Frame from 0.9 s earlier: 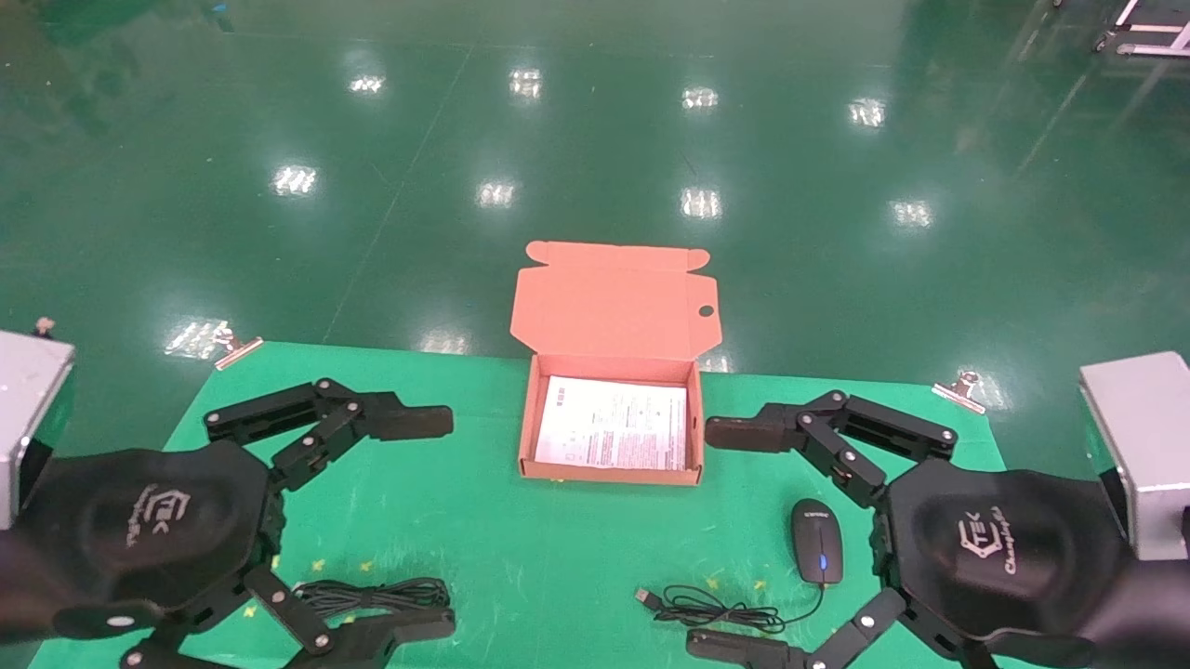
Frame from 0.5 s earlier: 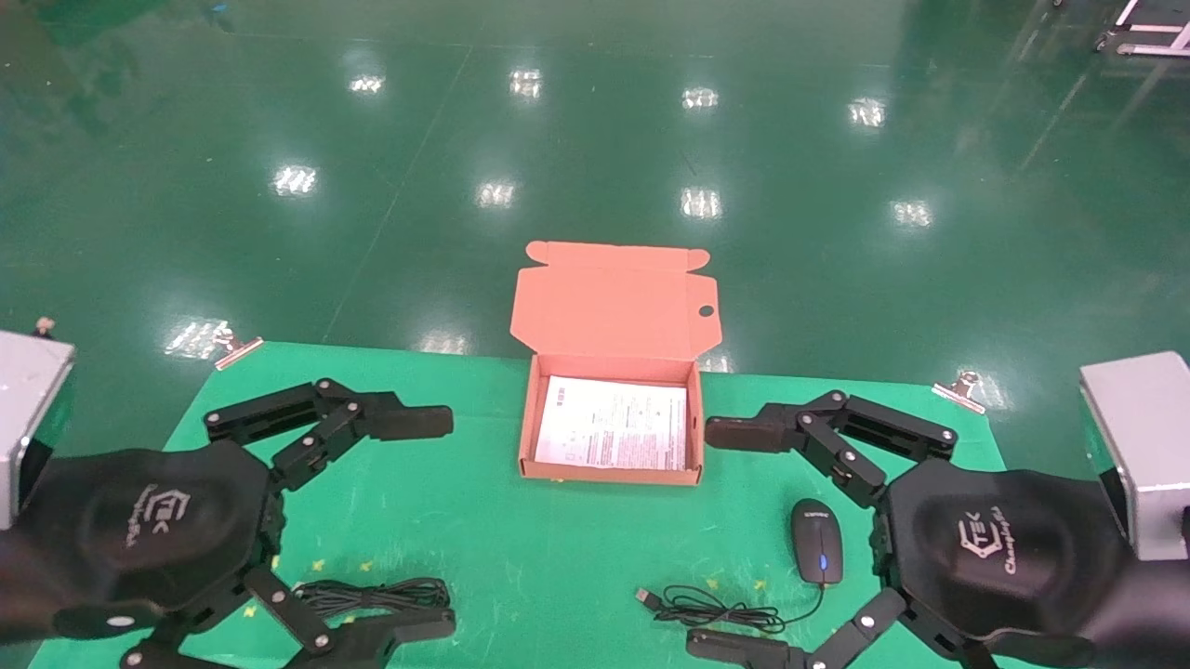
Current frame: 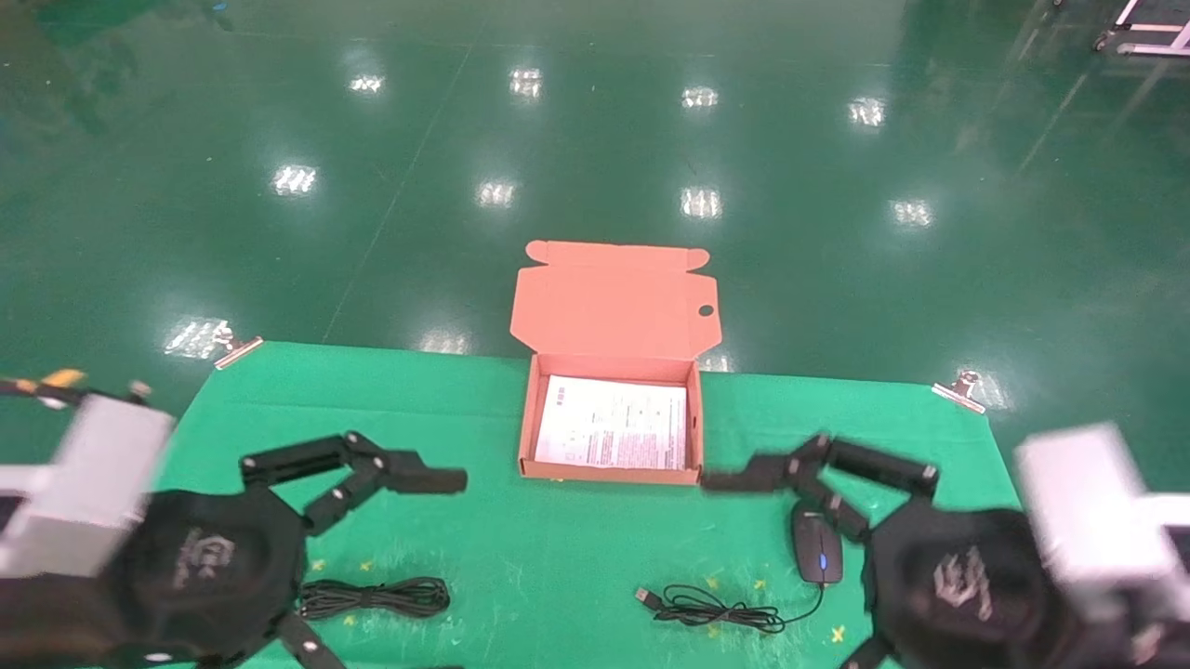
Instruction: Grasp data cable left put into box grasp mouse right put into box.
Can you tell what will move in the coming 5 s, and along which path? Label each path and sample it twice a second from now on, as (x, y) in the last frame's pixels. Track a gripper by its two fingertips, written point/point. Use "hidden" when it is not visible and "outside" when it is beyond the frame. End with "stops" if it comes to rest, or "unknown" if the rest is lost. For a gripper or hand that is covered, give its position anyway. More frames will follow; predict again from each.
coiled black data cable: (372, 597) (372, 597) (372, 597) (372, 597) (372, 597) (372, 597) (372, 597) (372, 597) (376, 597) (368, 476) (420, 288)
black wired mouse: (816, 541) (816, 541) (816, 541) (816, 541) (816, 541) (816, 541) (816, 541) (816, 541) (816, 541) (837, 489) (690, 307)
robot's left gripper: (449, 667)/(457, 514) outside/(454, 576) (369, 667)/(398, 576) outside/(381, 588) (371, 646)/(378, 570) (369, 642)/(375, 568) (371, 638)/(377, 572) (376, 626)/(379, 585) (379, 608)/(380, 595) (380, 476)/(380, 469) (420, 310)/(419, 303)
robot's right gripper: outside/(713, 521) outside/(744, 591) outside/(791, 594) outside/(775, 606) outside/(755, 604) outside/(750, 593) (769, 666)/(749, 595) (762, 653)/(749, 609) (757, 631)/(753, 616) (780, 461)/(780, 456) (687, 236)/(688, 230)

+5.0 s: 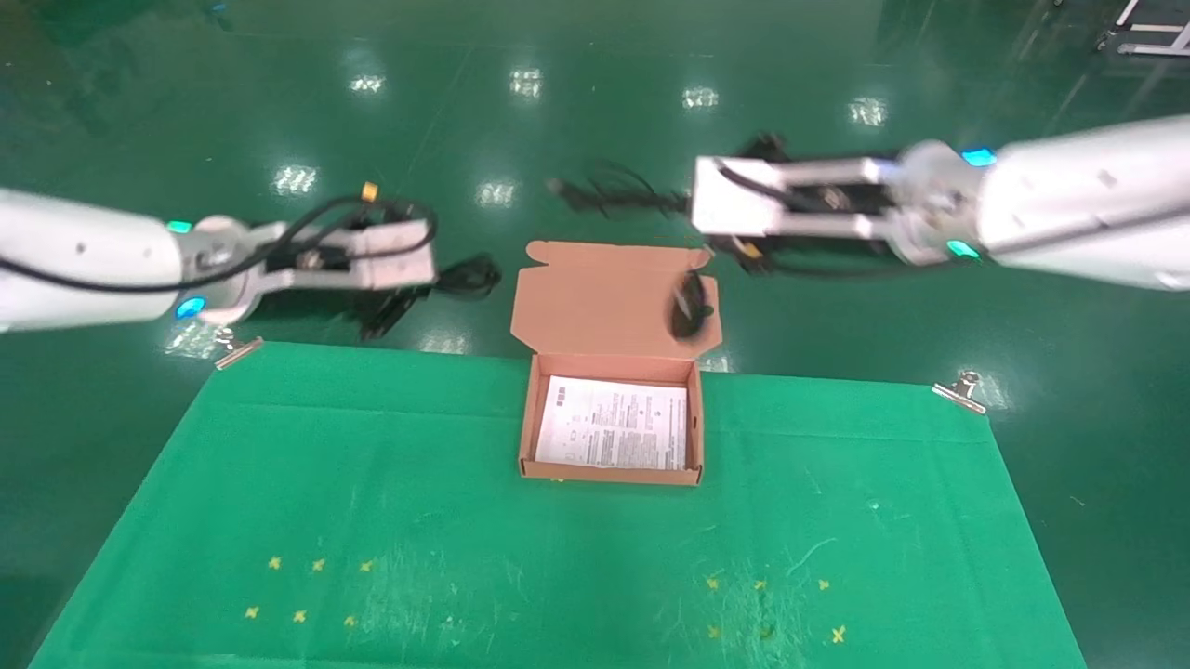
coiled black data cable: (420, 288) (429, 247) (385, 284) (340, 322) (331, 329) (352, 336) (472, 371) (576, 398) (601, 407) (609, 411) (612, 413)
black wired mouse: (690, 307) (658, 299) (624, 344) (591, 389) (596, 435) (597, 446) stops
robot's left gripper: (420, 310)/(419, 303) (428, 262)/(427, 255) (383, 306)/(382, 299) (335, 339)/(335, 333) (334, 340)/(333, 334) (359, 351)/(358, 345) (478, 381)/(478, 376) (581, 407)/(581, 401) (608, 417)/(609, 411) (596, 387)/(597, 371) (573, 303)/(568, 257)
robot's right gripper: (687, 236)/(688, 230) (633, 191)/(633, 184) (616, 256)/(616, 250) (580, 323)/(580, 318) (607, 374)/(608, 369) (630, 399)/(632, 393) (676, 389)/(681, 369) (759, 390)/(775, 343) (784, 405)/(807, 340) (786, 383)/(810, 314) (795, 323)/(813, 247)

